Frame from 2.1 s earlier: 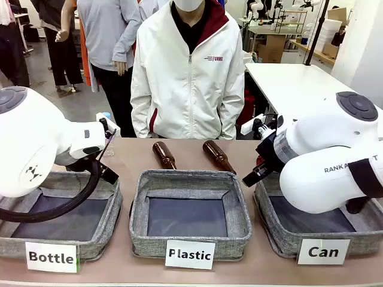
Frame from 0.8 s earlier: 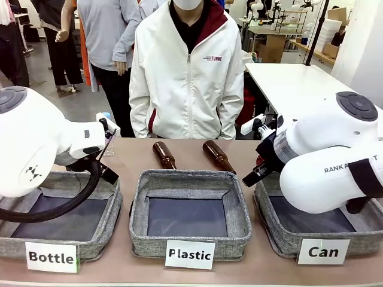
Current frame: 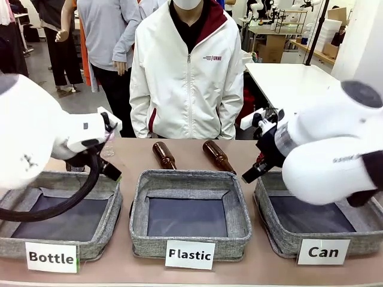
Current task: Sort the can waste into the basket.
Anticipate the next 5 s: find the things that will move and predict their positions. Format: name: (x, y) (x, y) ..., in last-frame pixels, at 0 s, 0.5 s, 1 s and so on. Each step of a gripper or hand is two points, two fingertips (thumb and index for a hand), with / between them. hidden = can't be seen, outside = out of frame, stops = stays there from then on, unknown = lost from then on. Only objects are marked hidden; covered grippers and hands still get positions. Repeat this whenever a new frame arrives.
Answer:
small plastic bottle with blue cap: (107, 135) (107, 135) (107, 135) (107, 135) (107, 135) (107, 135) (107, 135) (107, 135) (113, 121) (120, 107) (147, 138)
hand on the left: outside outside outside outside outside (150, 148)/(145, 154) (127, 114)/(124, 119) (112, 115)/(94, 117) (120, 101)/(106, 105) (128, 87)/(118, 93) (157, 120)/(147, 133)
robot's left gripper: (119, 179)/(98, 165) (58, 133)/(51, 137) outside outside outside outside stops
robot's right gripper: (264, 165)/(244, 180) (306, 134)/(291, 127) outside outside outside outside (336, 154)/(321, 157) (321, 152)/(308, 163) (307, 141)/(299, 156) (290, 134)/(282, 147) (290, 139)/(287, 153)

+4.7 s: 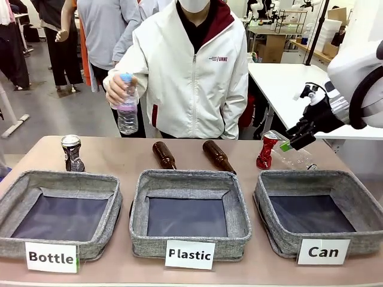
small plastic bottle with blue cap: (127, 105) (161, 160) (164, 206) (168, 214) (176, 214) (182, 213) (185, 213) stops
crushed red can: (266, 151) (266, 151) (266, 151) (266, 151) (266, 151) (267, 151) (271, 150) (273, 144) (273, 129) (307, 137) (329, 179)
hand on the left: (136, 81)/(127, 89) (171, 145)/(160, 163) (174, 192)/(155, 209) (154, 128)/(148, 139) (147, 110)/(147, 117) (146, 110)/(148, 115) (151, 109)/(152, 114) (159, 108)/(160, 113) (164, 108)/(165, 112) stops
hand on the right: outside outside outside outside outside outside outside outside outside (278, 124)/(285, 124) (277, 140)/(292, 139)
robot's right gripper: (288, 135)/(281, 149) (290, 139)/(288, 152) (284, 139)/(282, 151) (275, 141)/(273, 153) (267, 141)/(265, 152) (262, 145)/(262, 152) (260, 146)/(260, 152) (258, 147)/(258, 147) (251, 131)/(251, 131) (295, 145)/(295, 145) (315, 206)/(315, 206)

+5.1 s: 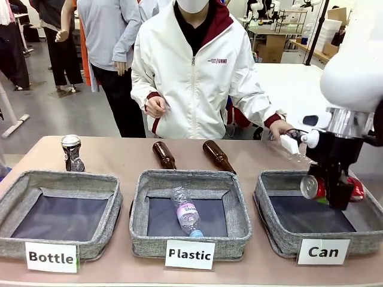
small plastic bottle with blue cap: (187, 213) (187, 213) (187, 213) (186, 213) (175, 214) (158, 216) stops
crushed red can: (332, 188) (335, 191) (318, 203) (302, 215) (306, 218) (304, 217) stops
large clear plastic bottle: (296, 150) (278, 149) (235, 152) (196, 176) (190, 208) stops
hand on the left: (164, 107)/(165, 111) (163, 108)/(163, 112) (158, 109)/(159, 114) (150, 109)/(152, 114) (145, 109)/(147, 114) (146, 110)/(148, 114) (148, 109)/(149, 114) (147, 106)/(148, 112) (147, 105)/(148, 111) (156, 106)/(157, 112) (165, 136)/(162, 143)
hand on the right: (277, 143)/(293, 142) (260, 142)/(282, 141) (228, 140)/(246, 142) (201, 157)/(210, 165) (196, 181)/(203, 195) (210, 149)/(216, 160) (232, 113)/(234, 117) outside outside outside outside
robot's left gripper: outside outside outside outside outside outside outside outside outside (29, 116)/(26, 128) (32, 127)/(31, 121)
robot's right gripper: (320, 212)/(320, 212) (321, 206)/(331, 217) (320, 202)/(333, 217) (318, 195)/(333, 211) (302, 145)/(310, 146) (338, 107)/(353, 91) (341, 105)/(356, 90) stops

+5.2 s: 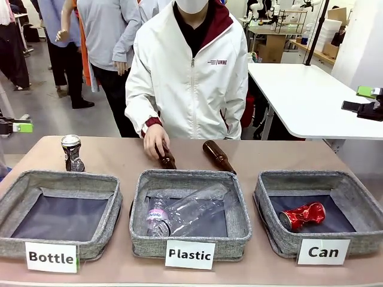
brown glass bottle: (165, 157) (165, 154) (139, 167) (94, 193) (86, 212) stops
hand on the left: (169, 148)/(163, 155) (171, 147)/(165, 157) (147, 159)/(135, 170) (110, 185)/(86, 195) (99, 205)/(72, 218) (119, 164)/(105, 172) (160, 110)/(161, 114) (152, 111)/(152, 114) (152, 111)/(152, 115) (162, 110)/(163, 114) (182, 122)/(181, 127)
robot's left gripper: (32, 129)/(31, 123) (33, 128)/(32, 122) (38, 154)/(39, 138) outside outside outside outside (36, 136)/(31, 116) (37, 142)/(35, 122) (52, 152)/(51, 134) (61, 161)/(61, 144)

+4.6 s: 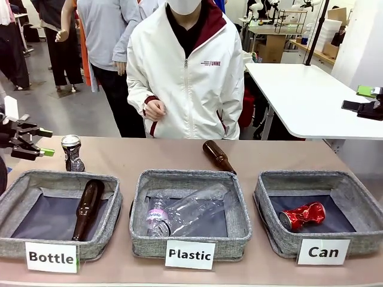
brown glass bottle: (218, 157) (218, 157) (218, 157) (219, 157) (220, 155) (206, 145) (142, 164) (79, 183) (60, 198) (70, 210) (72, 210)
hand on the left: (164, 110)/(165, 114) (187, 125)/(185, 130) (209, 140)/(206, 146) (224, 149)/(220, 158) (224, 144)/(223, 160) (205, 134)/(205, 151) (150, 154)/(137, 168) (96, 174)/(68, 185) (80, 171)/(53, 178) (89, 153)/(73, 157) (148, 117)/(145, 121)
robot's left gripper: (54, 153)/(53, 135) (62, 161)/(62, 144) (69, 161)/(71, 145) (76, 163)/(79, 149) (85, 158)/(86, 155) (85, 157)/(86, 153) (62, 119)/(62, 119) outside outside outside outside

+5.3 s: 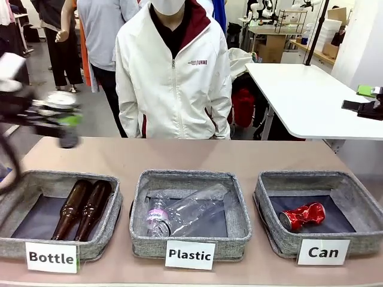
crushed red can: (303, 216) (303, 216) (303, 216) (303, 216) (303, 216) (303, 216) (303, 216) (303, 216) (309, 221) (317, 225) (322, 226)
crushed black can: (65, 120) (171, 118) (170, 120) (193, 123) (274, 137) (312, 151) (321, 165) (321, 163) (301, 188) (286, 208) (286, 208)
robot's left gripper: (82, 122)/(82, 122) (191, 115)/(191, 115) (189, 117)/(189, 117) (219, 115)/(219, 115) (316, 133)/(316, 133) (340, 163)/(340, 163) (339, 182)/(335, 170) (339, 179)/(333, 161) (336, 176)/(330, 157) (313, 147)/(306, 132) (210, 113)/(206, 114)
robot's right gripper: (342, 104)/(357, 89) (342, 104)/(357, 89) (342, 104)/(357, 89) (339, 116)/(350, 101) outside outside outside outside outside outside (327, 145)/(339, 126)

